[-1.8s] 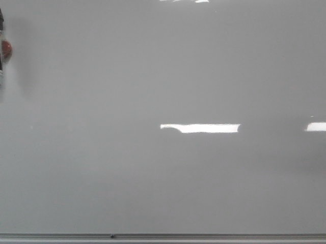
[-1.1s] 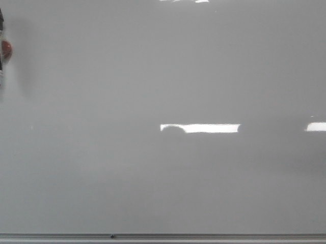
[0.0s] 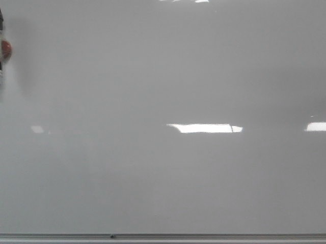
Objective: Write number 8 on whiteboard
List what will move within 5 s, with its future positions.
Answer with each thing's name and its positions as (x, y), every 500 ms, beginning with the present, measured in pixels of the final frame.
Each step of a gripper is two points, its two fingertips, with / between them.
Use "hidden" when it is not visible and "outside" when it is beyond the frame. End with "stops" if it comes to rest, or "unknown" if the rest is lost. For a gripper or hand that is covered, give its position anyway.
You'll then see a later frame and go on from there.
robot's left gripper: outside outside outside outside outside outside outside/(7, 61) outside/(2, 64) outside outside outside

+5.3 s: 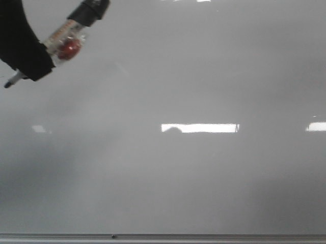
whiteboard marker with taped red magnet: (61, 39) (153, 82) (162, 86) (165, 84) (166, 84) (207, 63) (281, 24) (307, 4) (289, 4) (259, 12) (242, 29)
robot's left gripper: (44, 64)/(45, 66) (113, 109)/(111, 116) (123, 113)/(120, 121) (126, 111)/(123, 118) (128, 108)/(126, 116) (127, 104)/(123, 121) outside/(42, 4) outside outside stops
robot's right gripper: outside outside (232, 48)/(232, 34) (183, 69)/(187, 48) (184, 73)/(186, 65) (185, 73)/(186, 65) (302, 12)/(302, 9) outside outside outside (249, 26)/(259, 26)

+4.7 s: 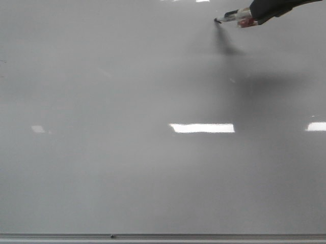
whiteboard marker with taped red magnet: (244, 15) (241, 39) (242, 53) (256, 29) (261, 32) (266, 35) (267, 37) (270, 38) (194, 22) hidden hidden
robot's left gripper: outside outside outside outside outside (154, 17)/(157, 24) (214, 53)/(226, 66) (218, 56)/(221, 61) (162, 56)/(163, 61) outside outside
robot's right gripper: (257, 7)/(267, 7) (265, 41)/(275, 40) (251, 53)/(261, 52) (258, 25)/(268, 24) (296, 23)/(296, 20) (321, 34)/(309, 31) (320, 34)/(309, 31) (325, 36)/(312, 33) outside outside outside

